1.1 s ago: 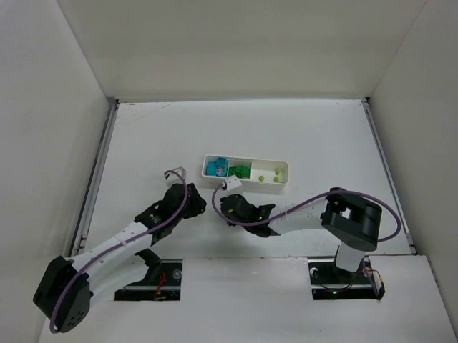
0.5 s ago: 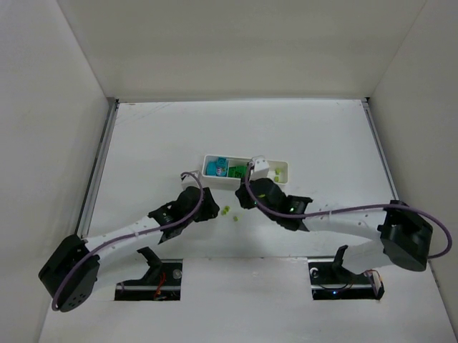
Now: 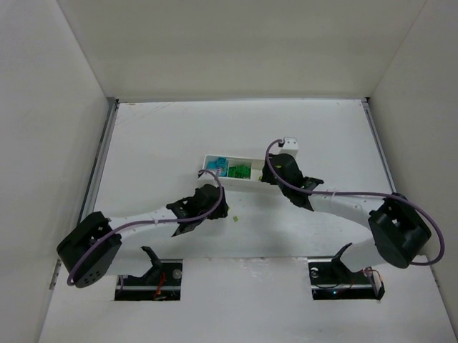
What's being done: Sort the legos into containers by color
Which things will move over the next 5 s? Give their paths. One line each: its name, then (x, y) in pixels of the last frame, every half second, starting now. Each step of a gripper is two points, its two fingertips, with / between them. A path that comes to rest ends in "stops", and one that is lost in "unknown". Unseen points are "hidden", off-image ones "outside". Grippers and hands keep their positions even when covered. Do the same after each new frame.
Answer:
robot's left gripper: (216, 206)/(227, 207) (220, 209)/(228, 209) (222, 209)/(227, 209) (231, 189)/(236, 190) (264, 167)/(273, 169) (244, 174)/(251, 176) (208, 194)/(216, 194) (202, 199)/(209, 198) (214, 206)/(224, 206) (223, 202)/(234, 202) (226, 205)/(234, 206)
robot's right gripper: (264, 169)/(276, 169) (260, 174)/(273, 174) (252, 184)/(264, 183) (266, 187)/(278, 188) (278, 187)/(290, 188) (273, 194)/(278, 194) (233, 218)/(242, 214) (234, 217)/(236, 216) (256, 176)/(259, 176) (265, 166)/(278, 167) (267, 168)/(281, 169)

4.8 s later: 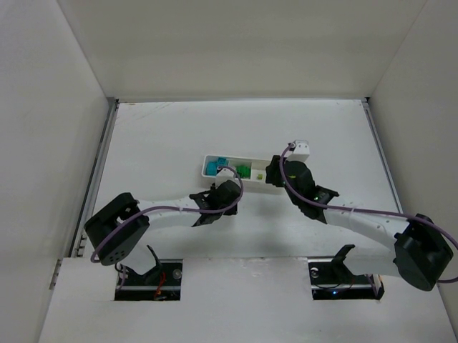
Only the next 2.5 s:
robot's left gripper: (226, 204)/(235, 205) (226, 205)/(231, 206) (247, 174)/(252, 175) (262, 165)/(274, 167) (241, 152)/(269, 156) (153, 175)/(180, 161)
robot's right gripper: (267, 167)/(281, 168) (269, 168)/(282, 169) (280, 164)/(293, 166) (297, 158)/(311, 162) (300, 158)/(319, 166) (309, 158)/(329, 169)

